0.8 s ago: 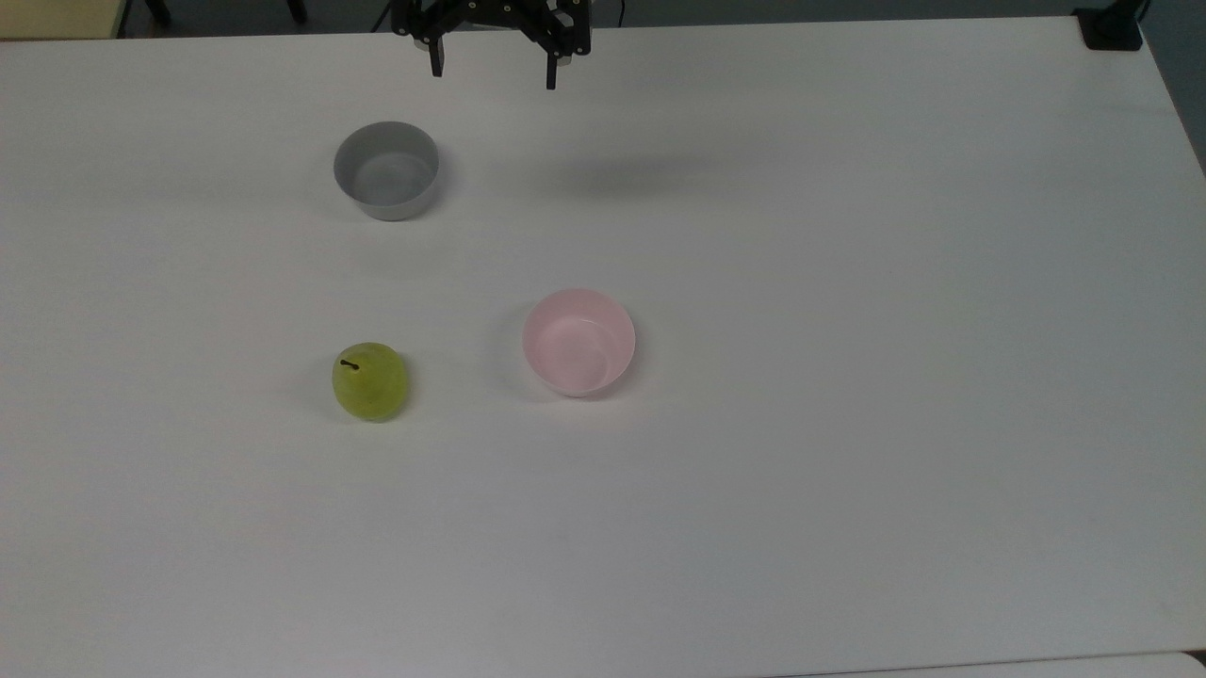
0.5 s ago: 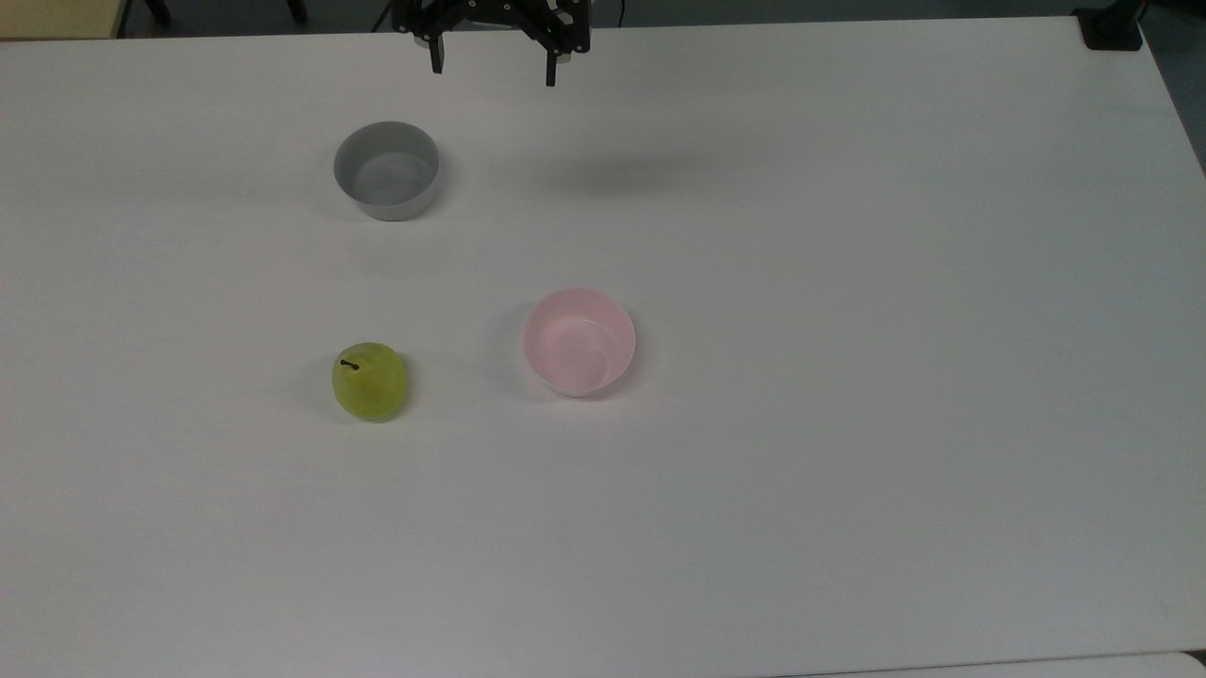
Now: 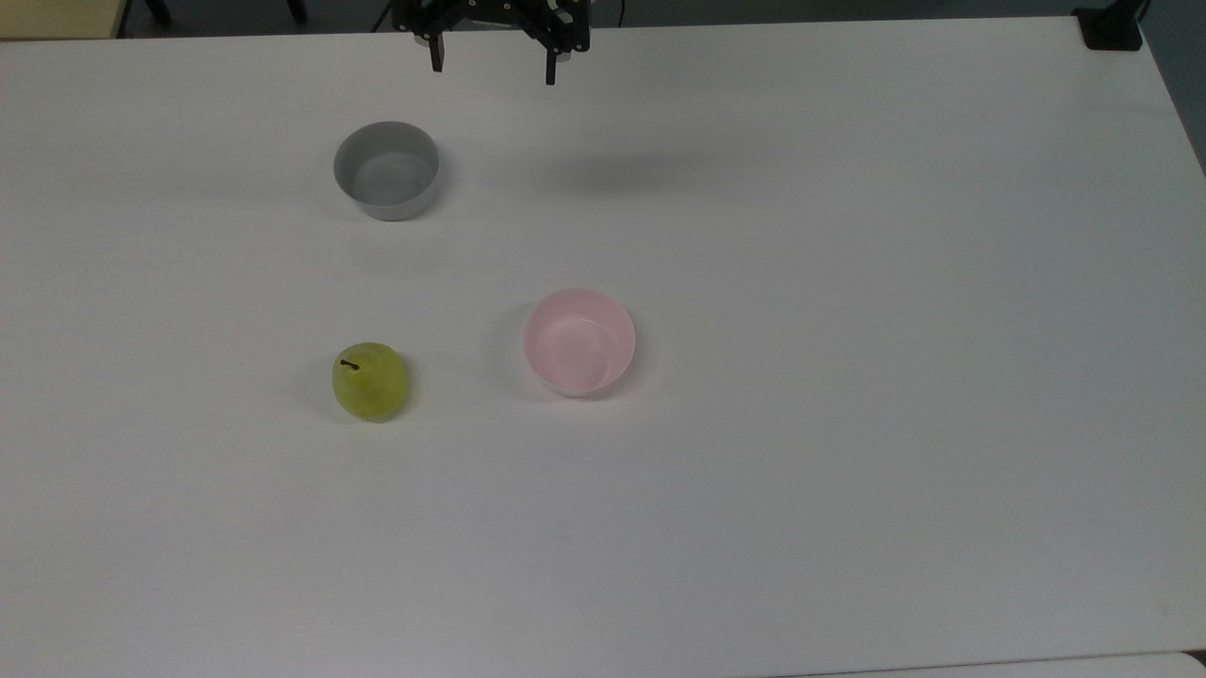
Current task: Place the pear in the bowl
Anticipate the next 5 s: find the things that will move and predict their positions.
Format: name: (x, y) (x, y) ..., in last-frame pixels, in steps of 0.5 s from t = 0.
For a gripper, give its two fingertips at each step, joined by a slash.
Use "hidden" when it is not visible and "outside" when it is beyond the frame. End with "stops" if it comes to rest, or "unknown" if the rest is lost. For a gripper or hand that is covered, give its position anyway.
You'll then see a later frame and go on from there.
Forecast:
green pear: (371, 382) (371, 382) (371, 382) (371, 382) (369, 384) (359, 387) (349, 358) (433, 322) (547, 320) (579, 334) (567, 339)
gripper: (443, 64)/(545, 75) (380, 108)/(482, 113) (298, 228)/(395, 232) (298, 334)/(389, 337) (312, 378)/(399, 379) (321, 394)/(385, 395) (306, 377)/(372, 381) (380, 316)/(448, 318) (542, 319)/(606, 318) (547, 338)/(610, 337) (534, 340)/(620, 339)

